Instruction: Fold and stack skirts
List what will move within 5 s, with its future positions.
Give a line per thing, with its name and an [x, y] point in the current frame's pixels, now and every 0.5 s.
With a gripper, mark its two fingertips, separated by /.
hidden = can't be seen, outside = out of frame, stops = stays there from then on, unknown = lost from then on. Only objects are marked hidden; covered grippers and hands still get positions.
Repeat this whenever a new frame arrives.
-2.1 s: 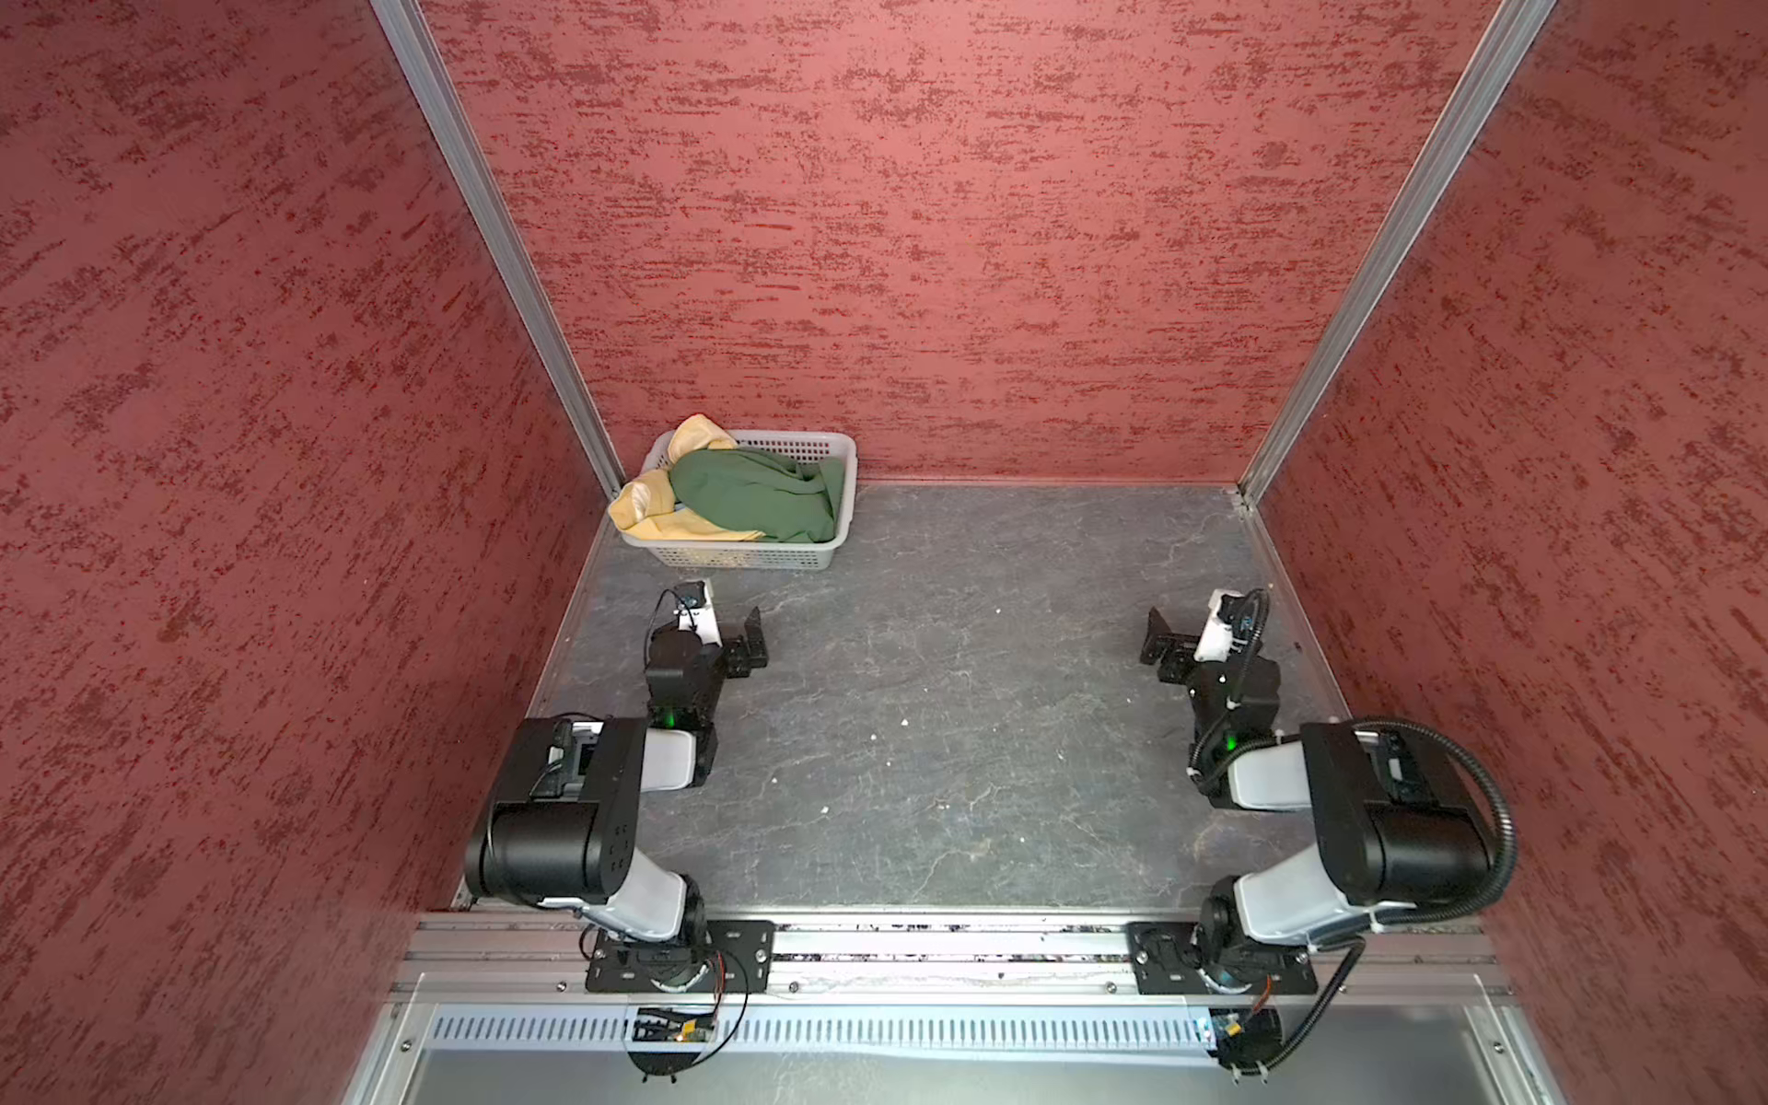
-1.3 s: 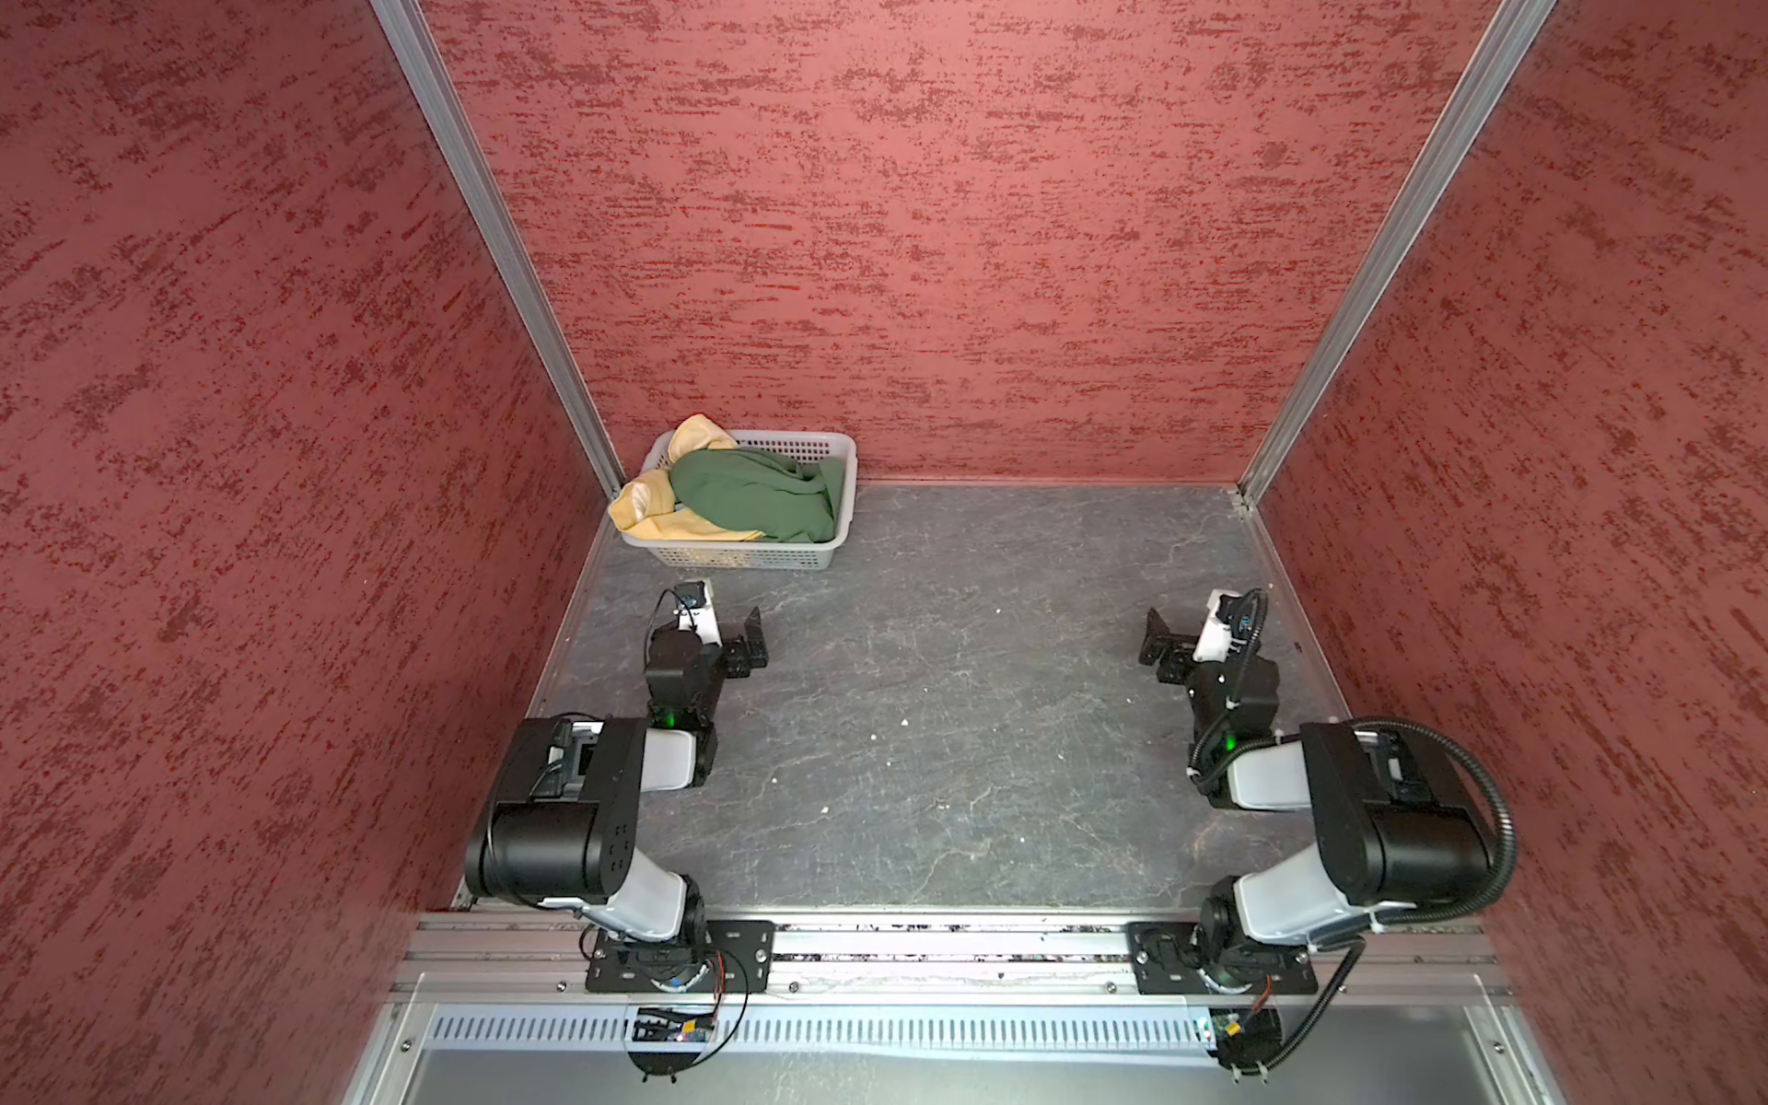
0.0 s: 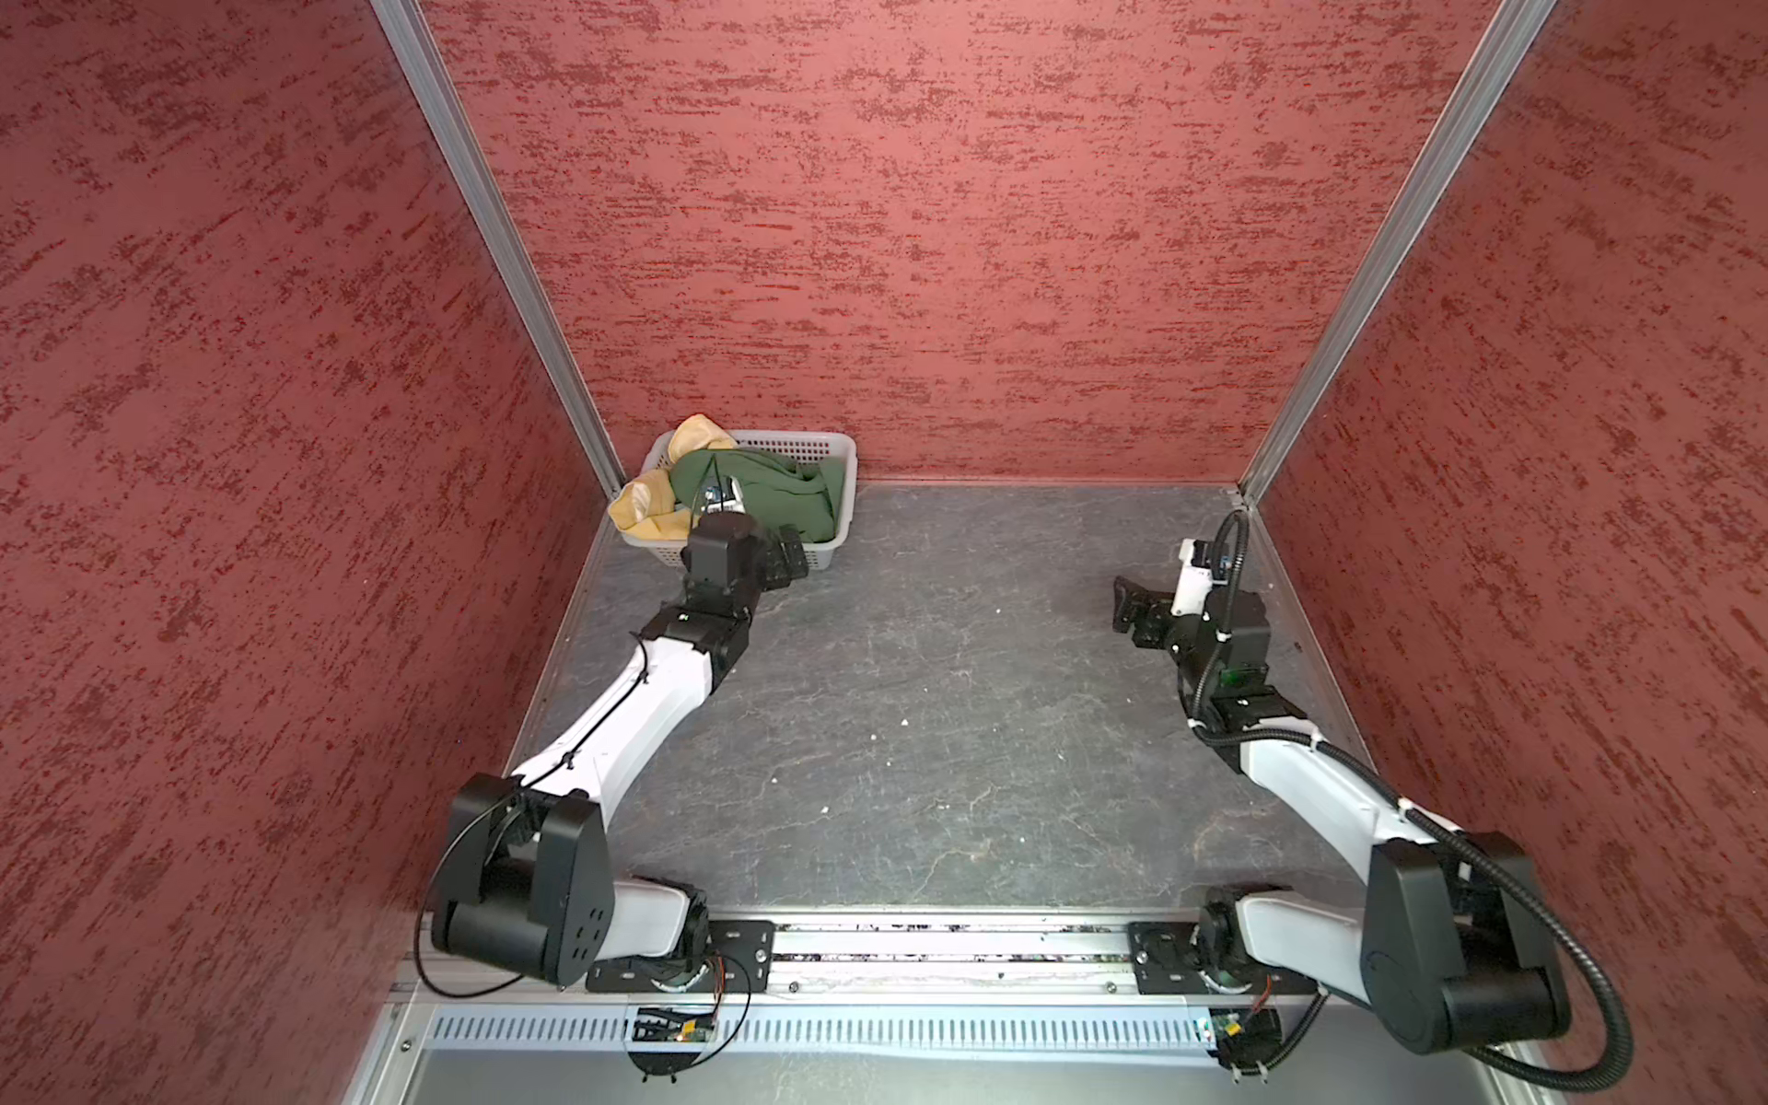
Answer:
green skirt: [757, 494] [757, 494] [757, 491] [757, 491] [757, 492] [757, 492] [763, 488] [772, 481] [785, 496] stops
robot's left gripper: [722, 543]/[790, 530] [730, 540]/[788, 515] [742, 550]/[789, 523] [743, 544]/[790, 517] [728, 484]/[778, 456] [741, 520]/[785, 497] [760, 502]/[761, 502] [752, 441]/[753, 441] [750, 462]/[766, 455] [700, 482]/[746, 456] [700, 514]/[735, 486]
robot's right gripper: [1117, 580]/[1177, 585] [1089, 582]/[1150, 587] [1073, 589]/[1132, 592] [1057, 601]/[1114, 602] [1045, 602]/[1101, 602] [1032, 604]/[1086, 603] [1024, 611]/[1078, 608] [1017, 608]/[1071, 604] [1012, 611]/[1066, 606] [1008, 611]/[1061, 606] [997, 615]/[1050, 608]

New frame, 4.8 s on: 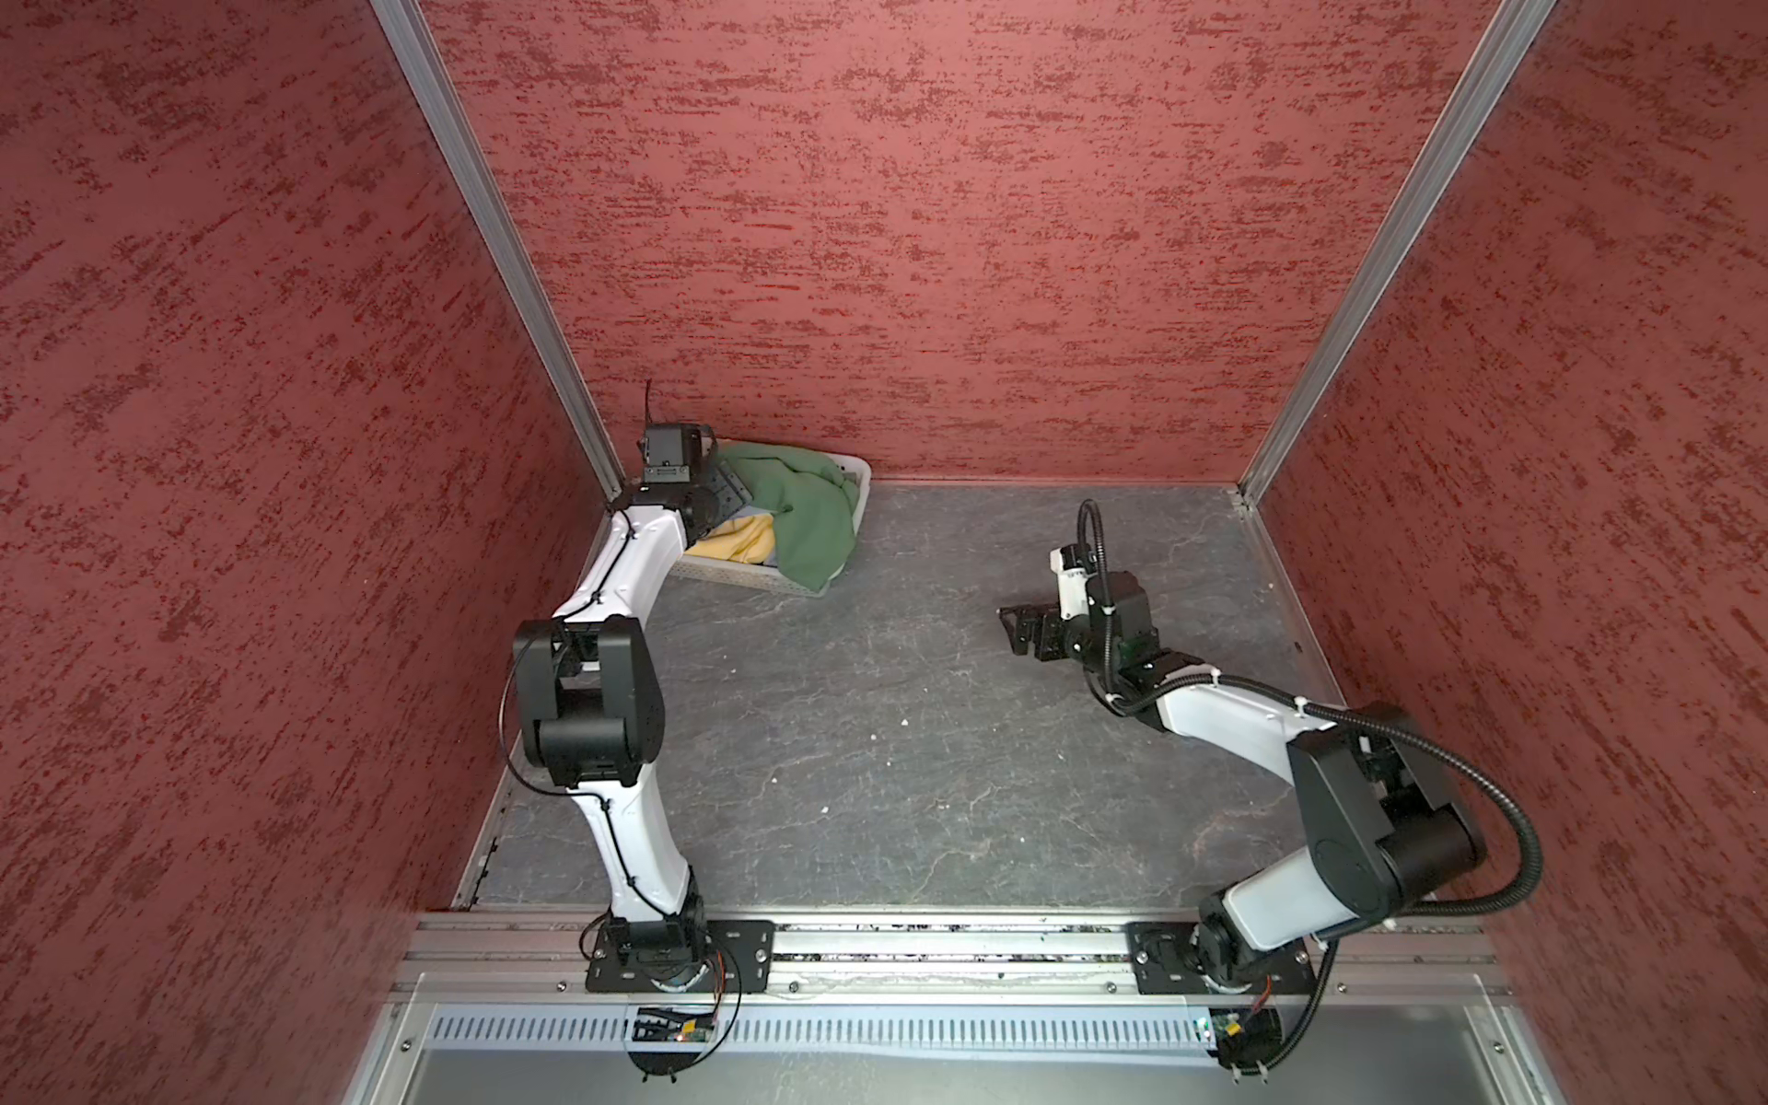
green skirt: [790, 506] [790, 506] [790, 506] [801, 503] [873, 542] [1066, 724] [1022, 707] [1003, 677] [993, 671] stops
robot's left gripper: [694, 519]/[735, 489] [708, 508]/[735, 483] [727, 493]/[728, 492] [747, 462]/[747, 461] [883, 404]/[884, 404] [1029, 585]/[1030, 586] [951, 565]/[952, 565] [915, 555]/[969, 579] [846, 568]/[906, 575] [821, 591]/[881, 592] [814, 598]/[873, 596]
robot's right gripper: [1001, 613]/[1054, 607] [995, 617]/[1048, 609] [993, 617]/[1046, 608] [994, 617]/[1048, 607] [1014, 594]/[1073, 593] [1085, 570]/[1153, 580] [1077, 591]/[1144, 597] [1055, 604]/[1116, 604] [988, 656]/[1026, 635] [943, 702]/[972, 680] [951, 705]/[973, 692]

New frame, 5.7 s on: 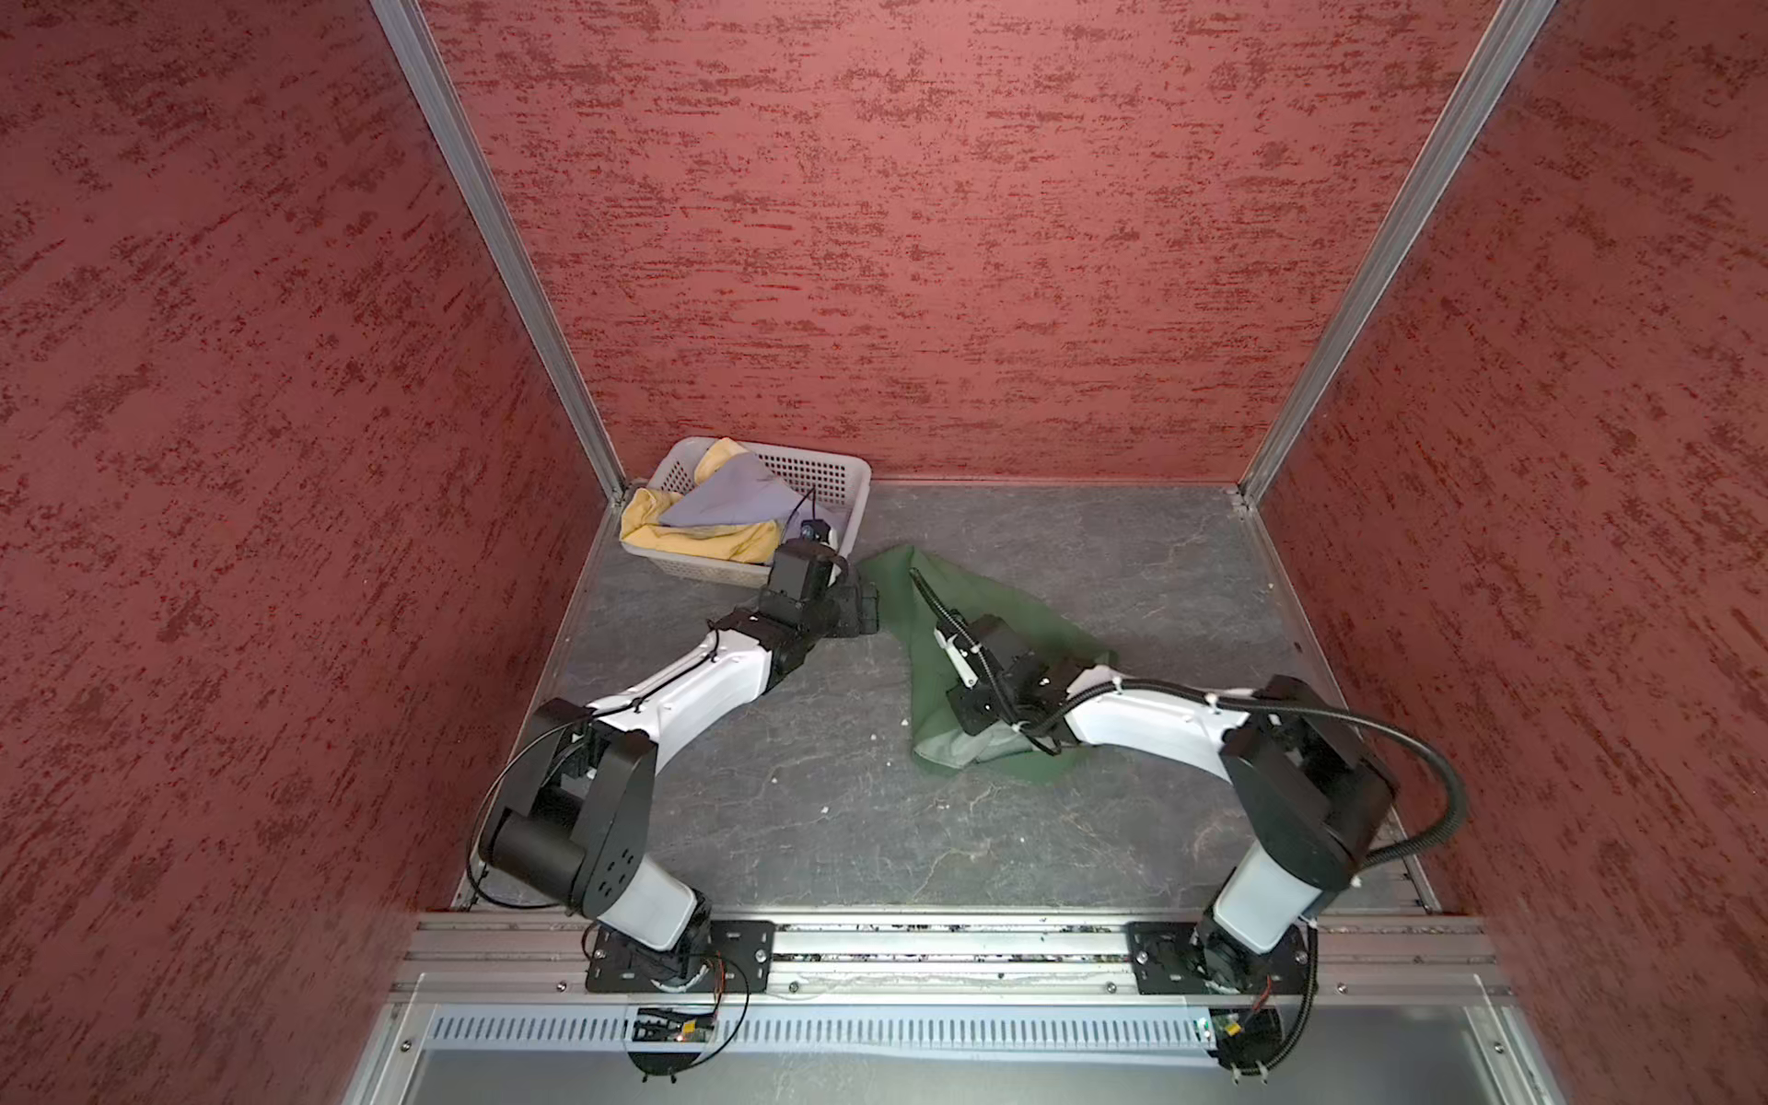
green skirt: [989, 669] [1023, 656] [1051, 647] [1059, 648] [1067, 649] [1075, 645] [1086, 644] [1086, 646] [1086, 640] [1086, 633] [1070, 636]
robot's left gripper: [816, 596]/[875, 596] [823, 589]/[880, 597] [854, 589]/[908, 608] [923, 613]/[970, 645] [947, 617]/[971, 631] [943, 623]/[944, 623] [923, 575]/[955, 590] [955, 636]/[1004, 665] [1004, 654]/[1048, 696] [1039, 636]/[1059, 655] [1017, 638]/[1018, 638]
robot's right gripper: [964, 688]/[965, 688] [1041, 617]/[1042, 617] [1089, 576]/[1090, 576] [1070, 561]/[1071, 561] [1064, 566]/[1064, 566] [1088, 554]/[1089, 554] [1102, 543]/[1102, 543] [1101, 526]/[1101, 525] stops

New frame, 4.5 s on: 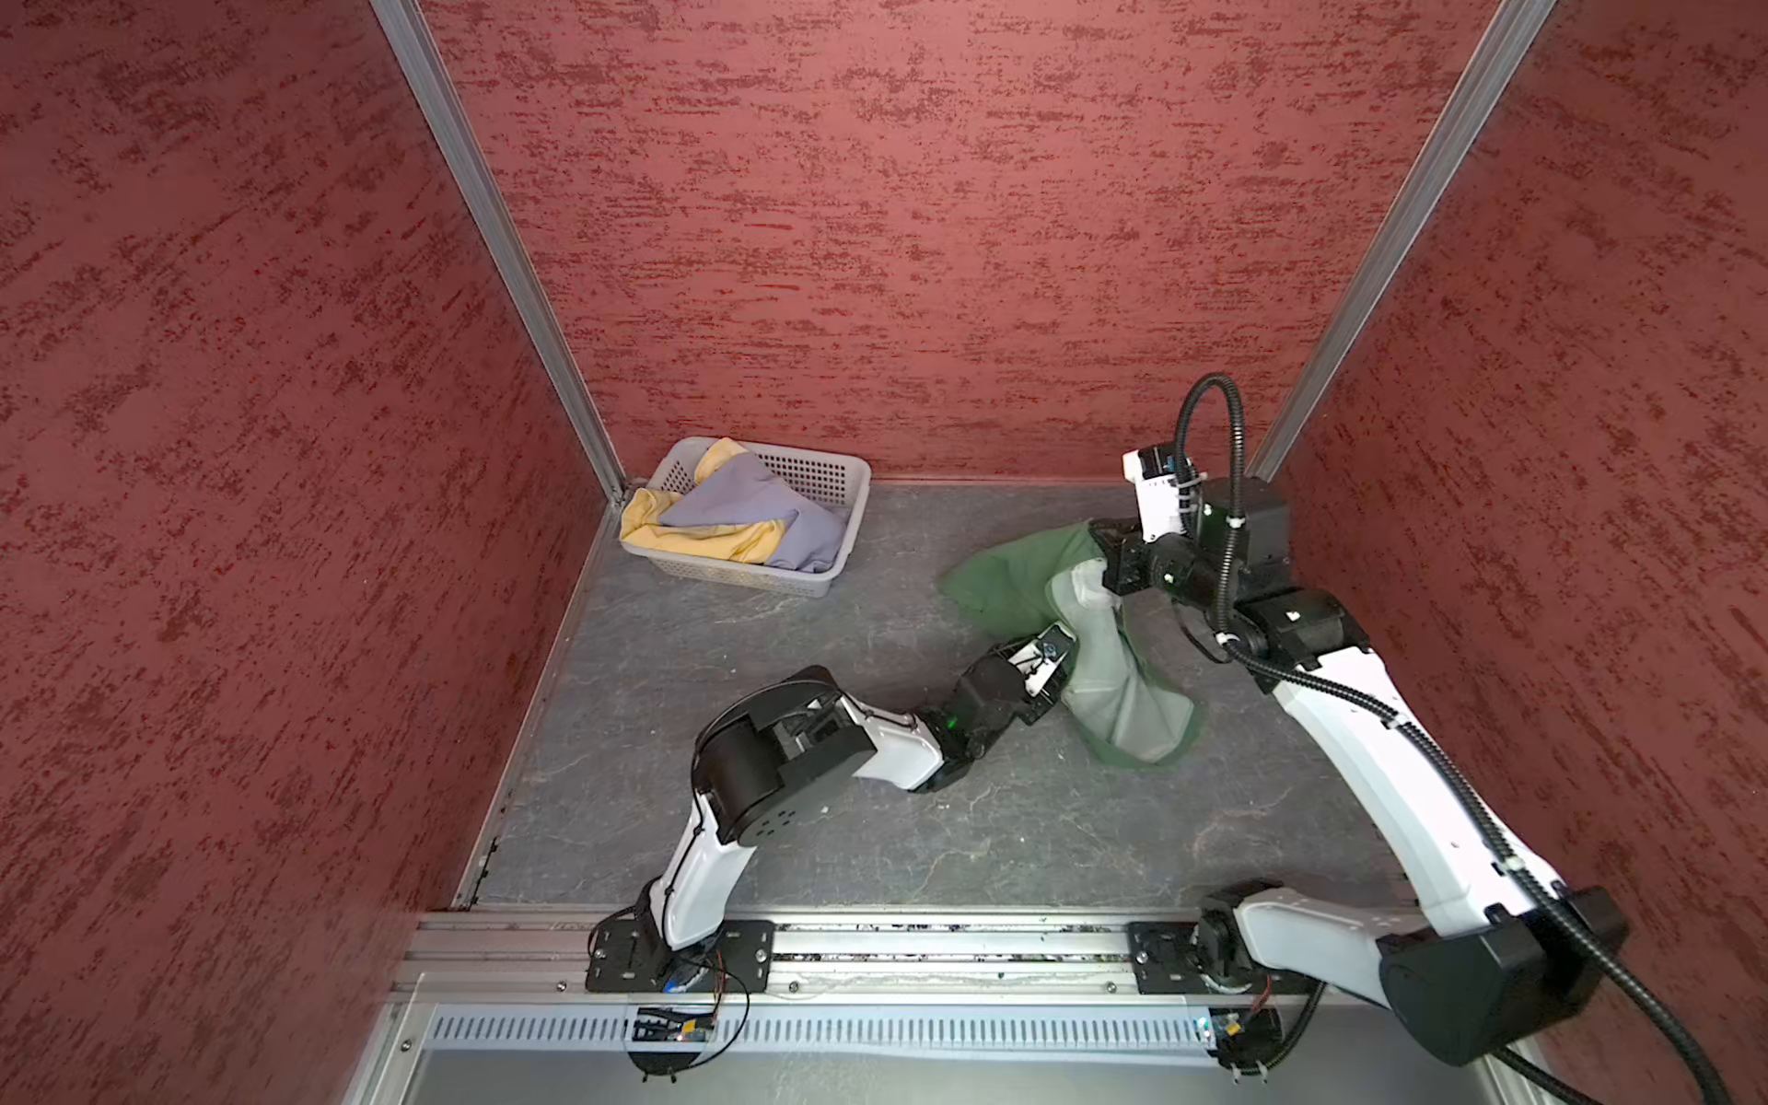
green skirt: [1086, 633] [1070, 636] [1052, 639] [1027, 642] [1012, 650] [1008, 663] [1020, 685] [1027, 687] [1028, 682] [1012, 656] [961, 636]
robot's left gripper: [1039, 636]/[1059, 655] [1017, 638]/[1018, 638] [974, 575]/[975, 575] [952, 529]/[952, 530] [981, 548]/[982, 549] [1005, 592]/[1006, 593] [1000, 614]/[1001, 615] [994, 569]/[995, 570] [991, 546]/[991, 547] [963, 524]/[964, 525] [903, 504]/[904, 505]
robot's right gripper: [1093, 525]/[1094, 525] [1102, 522]/[1102, 522] [1121, 536]/[1122, 536] [1095, 599]/[1095, 599] [1052, 638]/[1080, 634] [1061, 538]/[1095, 528] [1016, 541]/[1048, 530] [1027, 588]/[1057, 565] [987, 628]/[1004, 614] [1006, 599]/[1007, 599] [957, 591]/[957, 591]

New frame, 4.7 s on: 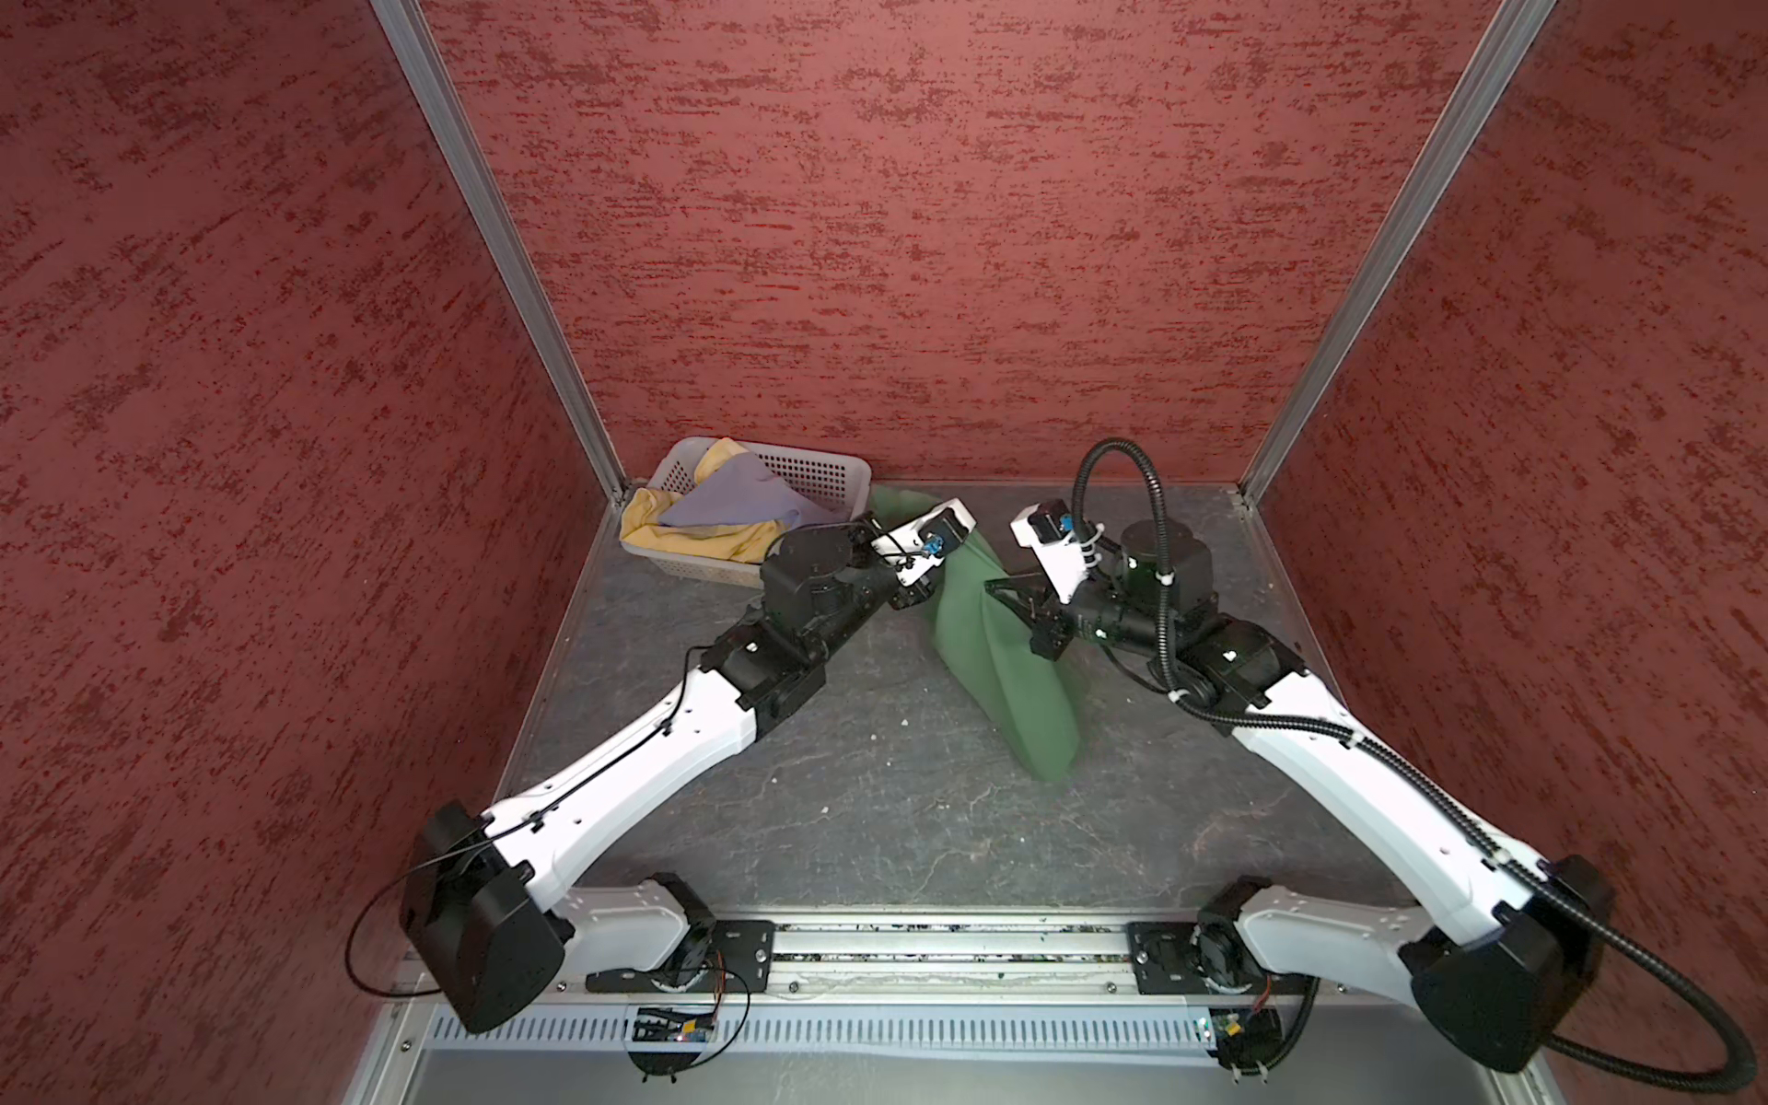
green skirt: [997, 633] [928, 638] [964, 693] [973, 692] [979, 684] [982, 669] [984, 651] [985, 638] [993, 635] stops
robot's left gripper: [937, 507]/[938, 507] [909, 491]/[909, 492] [1001, 544]/[1002, 545] [1011, 507]/[1047, 564] [980, 565]/[1022, 626] [961, 669]/[1006, 729] [972, 709]/[1008, 768] [998, 732]/[1023, 780] [970, 727]/[971, 728] [910, 645]/[910, 645] [918, 586]/[918, 587]
robot's right gripper: [989, 585]/[989, 585] [957, 580]/[957, 580] [1009, 625]/[1010, 625] [1053, 644]/[1054, 644] [1038, 601]/[1077, 599] [1025, 552]/[1063, 535] [1030, 569]/[1063, 555] [1057, 558]/[1061, 557] [1100, 578]/[1101, 578] [1105, 649]/[1110, 651] [1102, 641]/[1131, 647]

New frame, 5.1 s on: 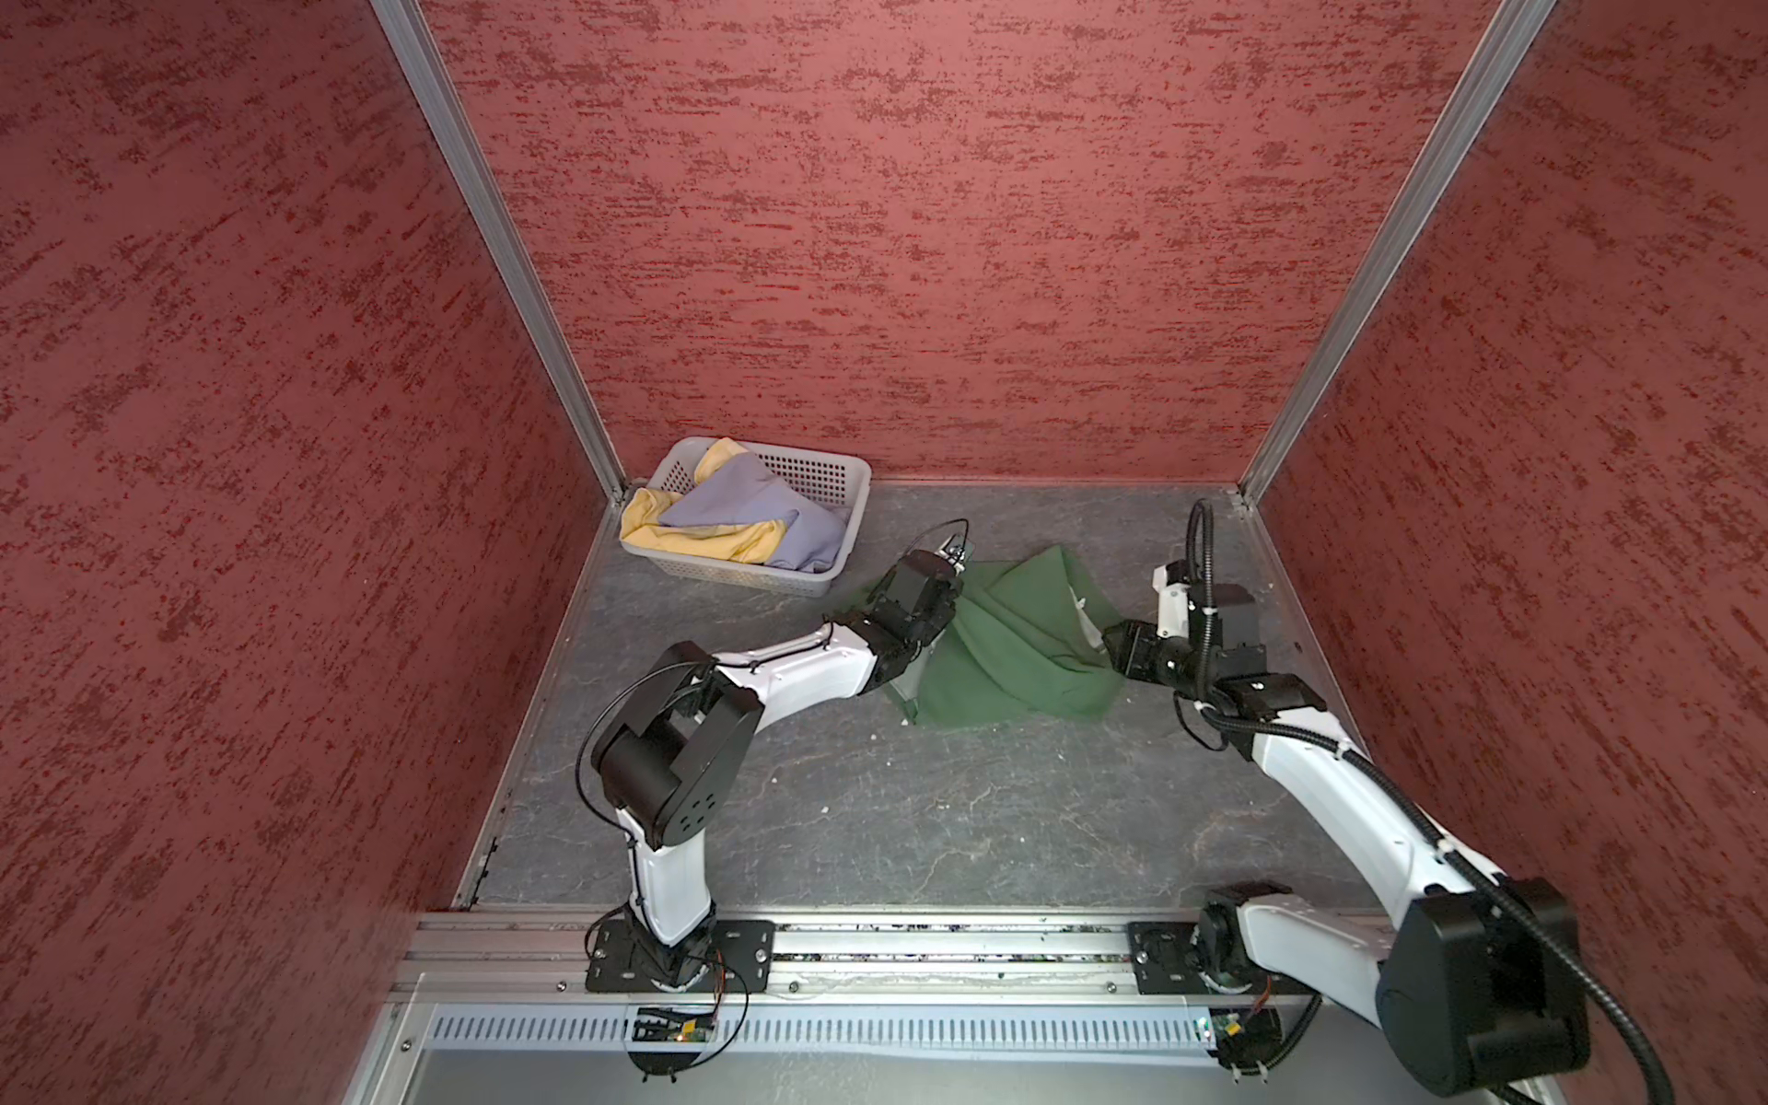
robot's left gripper: [919, 580]/[920, 580] [926, 543]/[927, 543] [925, 599]/[950, 627] [972, 595]/[1008, 648] [1075, 630]/[1094, 698] [1086, 649]/[1095, 683] [1083, 654]/[1094, 690] [1064, 664]/[1071, 687] [1057, 715]/[1058, 725] [1057, 695]/[1056, 705] [1045, 724]/[1041, 731]
robot's right gripper: [1105, 634]/[1135, 639] [1105, 613]/[1141, 585] [1112, 609]/[1120, 567] [1092, 628]/[1099, 589] [1104, 574]/[1125, 542] [1102, 584]/[1120, 550] [1103, 602]/[1115, 565] [1102, 604]/[1114, 567] [1105, 633]/[1105, 592] [1075, 667]/[1067, 626] [1075, 681]/[1065, 640]

